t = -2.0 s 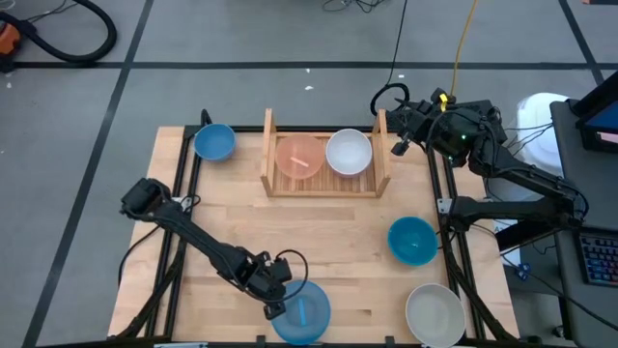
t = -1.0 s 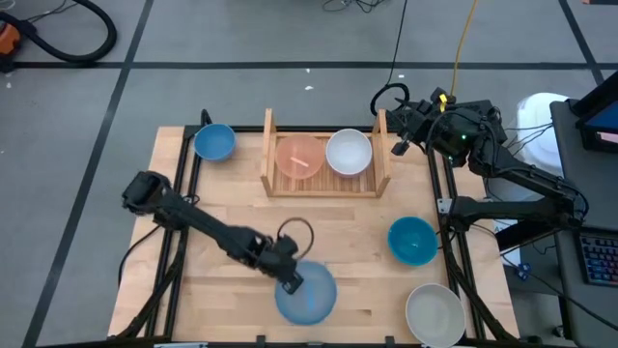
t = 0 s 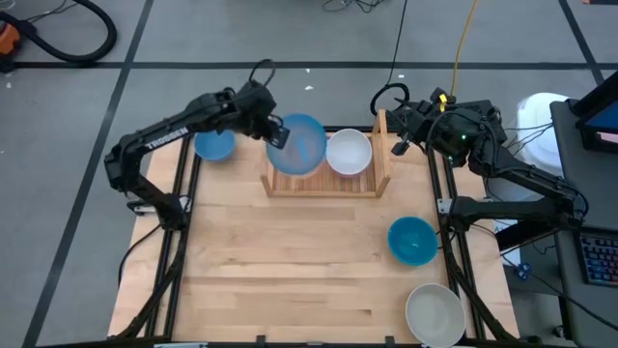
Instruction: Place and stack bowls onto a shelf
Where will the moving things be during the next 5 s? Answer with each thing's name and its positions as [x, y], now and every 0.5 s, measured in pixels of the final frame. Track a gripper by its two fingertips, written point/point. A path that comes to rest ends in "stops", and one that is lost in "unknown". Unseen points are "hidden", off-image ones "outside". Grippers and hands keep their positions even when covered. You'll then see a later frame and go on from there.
translucent blue bowl: [296, 144] [297, 144] [300, 146] [301, 147] [300, 148] [294, 151] [289, 153] stops
translucent pink bowl: [299, 157] [299, 157] [299, 156] [298, 156] [297, 156] [292, 158] [287, 159] stops
robot's left gripper: [279, 133]/[280, 133] [281, 131]/[281, 131] [286, 134]/[286, 134] [287, 132]/[288, 133] [287, 132]/[288, 133] [274, 136]/[276, 137] [274, 136]/[276, 137] [269, 140]/[271, 141] [269, 140]/[269, 141] [269, 139]/[273, 142] [271, 139]/[274, 142]

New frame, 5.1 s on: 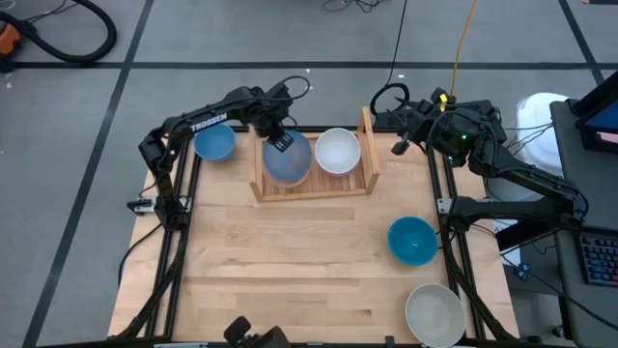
robot's left gripper: [273, 135]/[277, 139] [275, 132]/[279, 135] [272, 140]/[276, 144] [278, 139]/[281, 144] [283, 148]/[285, 154] [273, 181]/[276, 187] [252, 196]/[255, 201] [254, 185]/[256, 191] [255, 181]/[258, 186] [255, 187]/[259, 191] [249, 197]/[253, 202]
robot's right gripper: [388, 108]/[396, 97] [388, 108]/[396, 97] [388, 108]/[396, 97] [392, 104]/[400, 94] [388, 111]/[395, 100] [384, 121]/[390, 110] [384, 122]/[389, 111] [384, 121]/[389, 111] [382, 124]/[388, 114] [387, 141]/[391, 130] [391, 168]/[394, 157]

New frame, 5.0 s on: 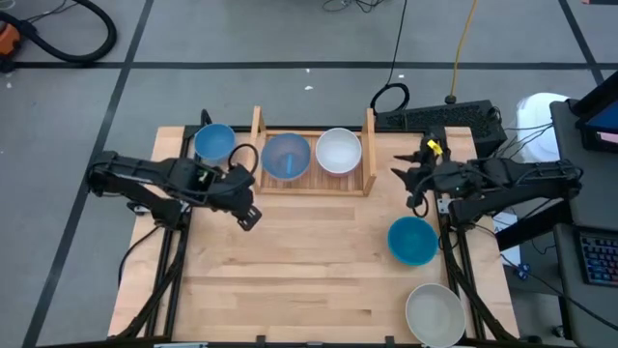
beige bowl: [436, 315] [436, 315] [436, 315] [436, 315] [436, 315] [436, 315] [436, 315] [436, 317] [436, 316] [430, 317] [401, 292]
robot's left gripper: [249, 197]/[253, 202] [247, 206]/[252, 211] [248, 206]/[252, 211] [248, 206]/[251, 212] [248, 206]/[251, 212] [247, 209]/[250, 216] [246, 214]/[248, 220] stops
robot's right gripper: [391, 168]/[394, 157] [401, 206]/[399, 195] [422, 247]/[416, 237] [417, 287]/[411, 277] [415, 291]/[408, 282] [416, 294]/[410, 284] [410, 297]/[405, 288] [418, 302]/[412, 293] [422, 297]/[416, 288] [412, 292]/[410, 289] [396, 286]/[396, 285]

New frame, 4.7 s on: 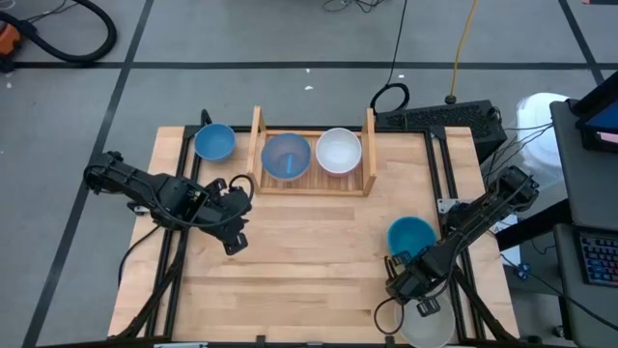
beige bowl: [425, 318] [385, 274] [345, 230] [317, 187] [305, 159] [297, 156] [297, 156] [293, 154] stops
robot's left gripper: [246, 214]/[248, 221] [246, 215]/[248, 221] [245, 214]/[247, 221] [246, 209]/[249, 215] [248, 199]/[252, 204] [248, 188]/[253, 193] [259, 182]/[262, 188] [271, 172]/[275, 177] [279, 162]/[283, 167] [275, 155]/[280, 160] [273, 153]/[278, 158]
robot's right gripper: [410, 292]/[409, 291] [377, 275]/[377, 275] [342, 216]/[342, 216] [327, 159]/[327, 159] [318, 124]/[318, 124] [303, 128]/[303, 128] [302, 130]/[302, 130] [307, 122]/[307, 122] [307, 120]/[307, 120] [306, 121]/[306, 121] [300, 130]/[300, 130]

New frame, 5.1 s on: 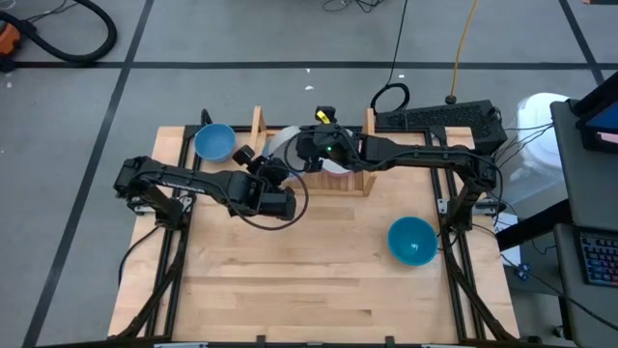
beige bowl: [291, 152] [293, 164] [293, 166] [293, 168] [293, 169] [291, 170] [289, 164] [289, 147] [288, 149] [289, 155] [290, 159]
robot's left gripper: [273, 152]/[277, 157] [271, 148]/[276, 153] [274, 152]/[274, 153] [275, 155]/[275, 155] [275, 155]/[275, 156] [272, 159]/[273, 159] [270, 147]/[270, 147] [271, 133]/[271, 133] [270, 138]/[270, 139] [274, 148]/[274, 148] [274, 148]/[276, 150]
robot's right gripper: [299, 131]/[299, 131] [295, 138]/[295, 138] [296, 138]/[296, 138] [293, 141]/[294, 136] [294, 143]/[295, 131] [309, 141]/[310, 128] [343, 117]/[348, 104] [352, 113]/[358, 100] stops

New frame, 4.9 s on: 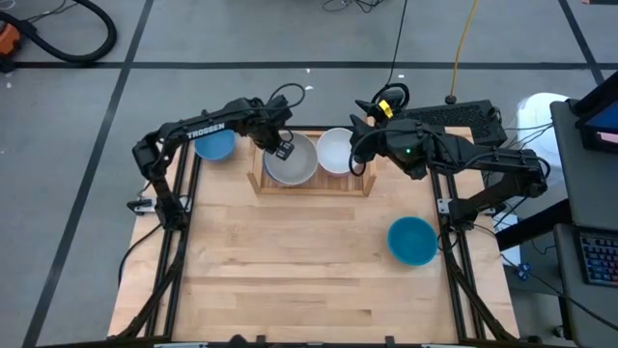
robot's left gripper: [273, 148]/[275, 149] [268, 151]/[272, 153] [269, 149]/[272, 152] [268, 143]/[272, 146] [274, 146]/[277, 149] [253, 146]/[257, 150] [214, 136]/[219, 137] [208, 134]/[214, 133] [217, 147]/[222, 148] stops
robot's right gripper: [352, 114]/[358, 101] [353, 114]/[358, 101] [353, 114]/[358, 101] [353, 114]/[358, 101] [362, 111]/[367, 99] [385, 117]/[391, 104] stops

